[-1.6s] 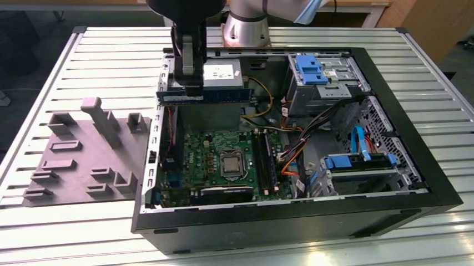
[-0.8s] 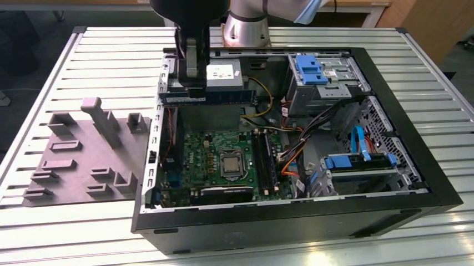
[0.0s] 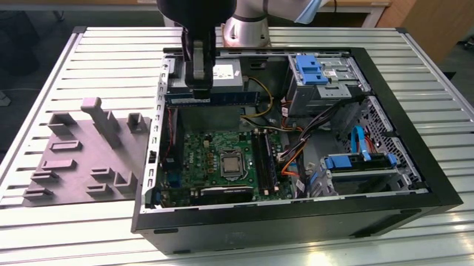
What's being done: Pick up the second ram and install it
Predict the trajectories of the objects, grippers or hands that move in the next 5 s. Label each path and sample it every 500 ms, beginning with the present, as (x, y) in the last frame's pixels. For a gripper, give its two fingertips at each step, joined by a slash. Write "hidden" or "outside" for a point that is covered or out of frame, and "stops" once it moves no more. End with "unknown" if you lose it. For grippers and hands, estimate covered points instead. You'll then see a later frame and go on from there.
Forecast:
blue RAM stick: (212, 98) (215, 99) (217, 100) (220, 101) (222, 101) (224, 102) (225, 102) (226, 103) stops
gripper: (202, 96)/(202, 97) (205, 97)/(205, 97) (208, 97)/(208, 98) (211, 98)/(211, 98) (213, 98)/(213, 99) (215, 99)/(215, 99) (216, 99)/(217, 100) (218, 100)/(218, 101) stops

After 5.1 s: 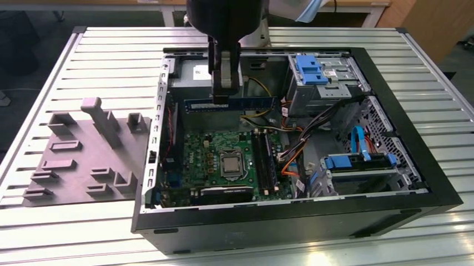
blue RAM stick: (230, 105) (230, 107) (230, 108) (231, 109) (232, 110) (233, 112) (233, 113) stops
gripper: (221, 101)/(221, 102) (221, 103)/(221, 104) (221, 105)/(221, 106) (222, 106)/(222, 107) (223, 107)/(223, 108) (224, 109)/(224, 109) (224, 110)/(224, 111) stops

